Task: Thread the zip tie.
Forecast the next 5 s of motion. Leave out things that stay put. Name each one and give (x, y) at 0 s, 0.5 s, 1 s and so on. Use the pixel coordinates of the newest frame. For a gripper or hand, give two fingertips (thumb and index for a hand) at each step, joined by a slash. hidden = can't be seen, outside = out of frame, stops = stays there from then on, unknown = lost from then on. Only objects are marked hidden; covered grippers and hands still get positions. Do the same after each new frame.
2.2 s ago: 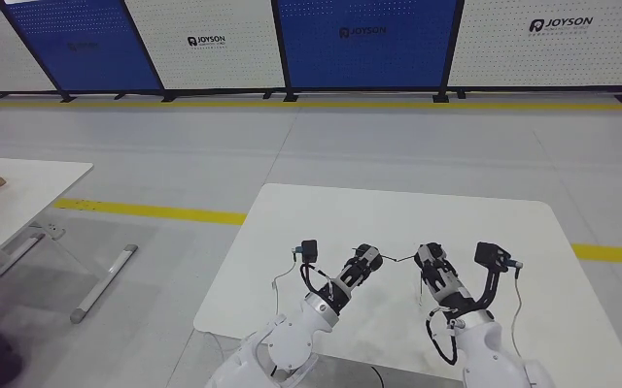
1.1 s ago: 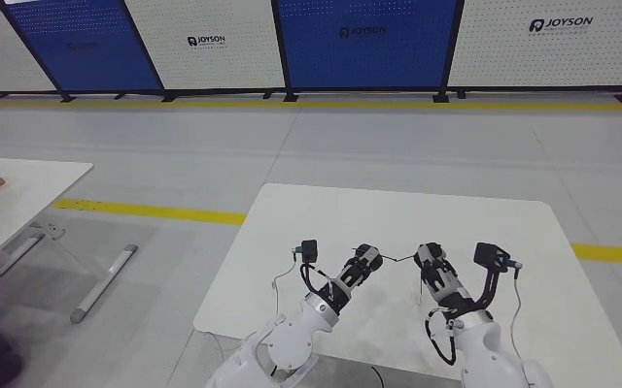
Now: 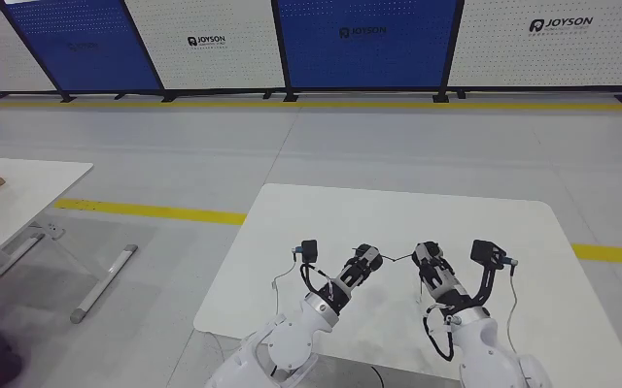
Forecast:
robot's right gripper: (417, 245)/(417, 245) (411, 248)/(411, 248) (410, 249)/(410, 249) (406, 254)/(407, 254) (406, 254)/(406, 254) (411, 248)/(412, 248) (403, 248)/(403, 249) (405, 248)/(407, 250) (404, 247)/(412, 256) (402, 253)/(402, 253) (395, 251)/(395, 252)

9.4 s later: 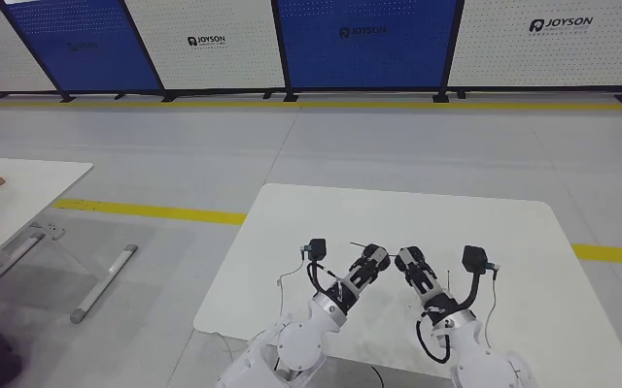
black zip tie: (371, 248) (372, 248) (373, 247) (373, 246) (370, 244) (364, 238) (361, 235) (363, 236) (367, 238) (371, 241) (373, 243)
black zip tie: (407, 256) (406, 257) (406, 258) (405, 258) (402, 254) (397, 242) (393, 236) (395, 236) (400, 239) (404, 242) (406, 245)
robot's left gripper: (386, 246)/(386, 246) (380, 249)/(388, 244) (379, 246)/(384, 243) (378, 240)/(378, 240) (375, 239)/(375, 239) (365, 231)/(365, 231) (363, 231)/(363, 231) (365, 231)/(365, 231) (369, 233)/(369, 233) (372, 236)/(372, 235) (378, 240)/(378, 240)
robot's right gripper: (400, 250)/(400, 250) (403, 250)/(403, 250) (406, 251)/(406, 252) (406, 252)/(406, 252) (401, 249)/(405, 252) (397, 251)/(424, 267) (394, 257)/(438, 261) (384, 265)/(430, 264) (384, 261)/(428, 262) (383, 255)/(415, 256) (382, 253)/(407, 253)

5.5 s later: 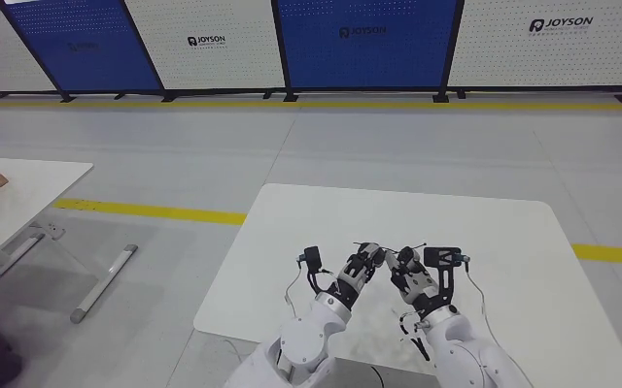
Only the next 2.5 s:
black zip tie: (375, 245) (375, 244) (376, 243) (371, 241) (358, 239) (344, 237)
black zip tie: (408, 248) (403, 247) (398, 248) (388, 249) (375, 247) (361, 245)
robot's left gripper: (377, 241)/(377, 241) (377, 242)/(377, 242) (380, 237)/(380, 237) (384, 232)/(384, 232) (384, 230)/(384, 230) (358, 227)/(358, 226)
robot's right gripper: (383, 252)/(401, 252) (390, 254)/(390, 254) (386, 258)/(386, 258) (384, 261)/(385, 261) (385, 261)/(385, 261) (435, 238)/(458, 250)

